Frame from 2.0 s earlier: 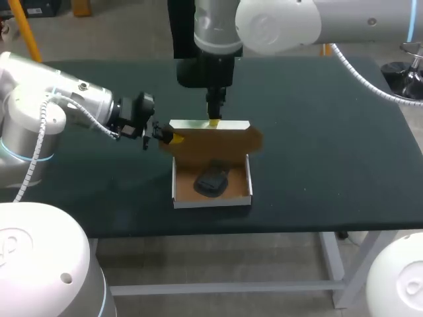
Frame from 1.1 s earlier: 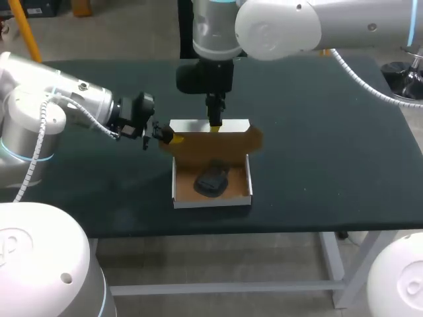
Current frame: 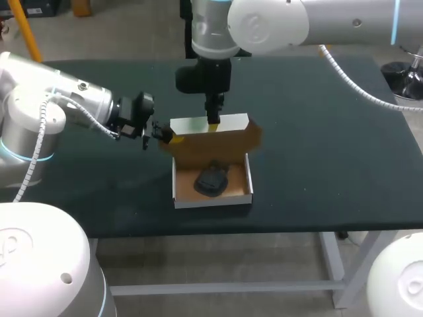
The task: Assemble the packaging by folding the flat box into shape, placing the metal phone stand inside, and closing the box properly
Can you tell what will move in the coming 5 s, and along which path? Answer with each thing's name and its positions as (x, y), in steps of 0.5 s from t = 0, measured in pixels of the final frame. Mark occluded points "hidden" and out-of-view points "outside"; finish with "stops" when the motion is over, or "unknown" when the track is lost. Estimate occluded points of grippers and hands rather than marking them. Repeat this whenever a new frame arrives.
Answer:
white cardboard box: (211, 161) (211, 162) (211, 161) (211, 161) (211, 161) (212, 162) (212, 164) (213, 167) (214, 170) (214, 174) (215, 176)
robot's left gripper: (177, 136) (177, 137) (177, 136) (178, 136) (178, 136) (179, 136) (179, 139) (179, 143) (180, 146) (181, 150) (181, 153)
robot's right gripper: (212, 121) (211, 121) (208, 112) (216, 102) (215, 98) (218, 97) (220, 97) (225, 100) (229, 105) (236, 109) (240, 112)

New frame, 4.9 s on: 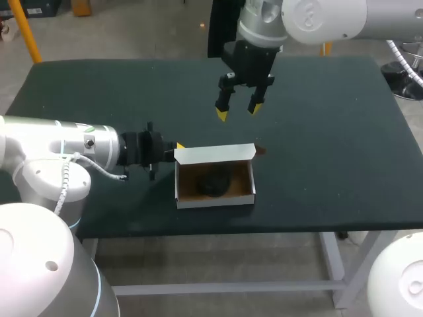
robot's left gripper: (181, 153) (181, 152) (181, 156) (181, 159) (181, 161) (181, 163) (182, 164) (182, 166) (181, 168) (180, 171) (170, 170)
robot's right gripper: (240, 112) (240, 113) (249, 119) (254, 126) (256, 133) (256, 142) (257, 152) (256, 155) (256, 157) stops

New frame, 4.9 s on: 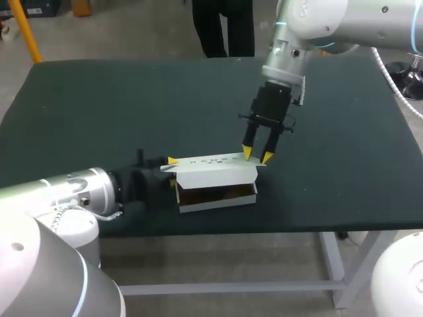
robot's left gripper: (173, 170) (152, 173) (127, 156) (129, 150) (132, 133) (133, 127) (141, 128) (147, 135) (154, 134) (160, 143) (164, 153)

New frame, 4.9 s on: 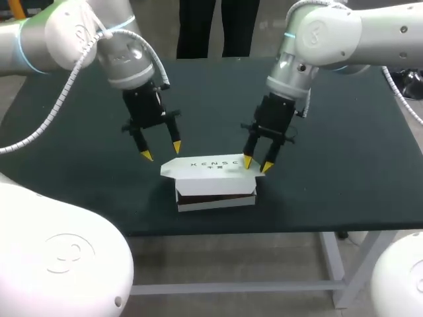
robot's left gripper: (162, 150) (170, 160) (170, 167) (170, 173) (174, 178) (175, 181) stops
robot's right gripper: (257, 167) (258, 168) (257, 170) (257, 173) (258, 173) (257, 173) (257, 176) (258, 181) stops

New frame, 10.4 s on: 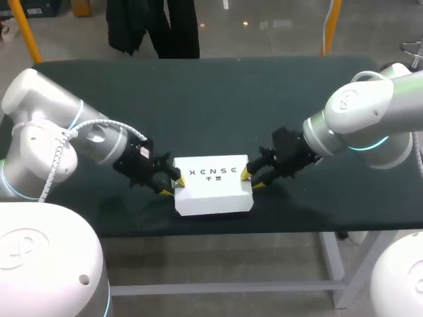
robot's left gripper: (174, 186) (173, 184) (173, 182) (172, 181) (173, 180) (174, 181) (173, 182) (172, 181) (172, 180) (171, 178) (172, 176)
robot's right gripper: (251, 181) (251, 180) (250, 178) (250, 176) (250, 177) (250, 177) (249, 178) (248, 178) (248, 176) (247, 175) (247, 172)

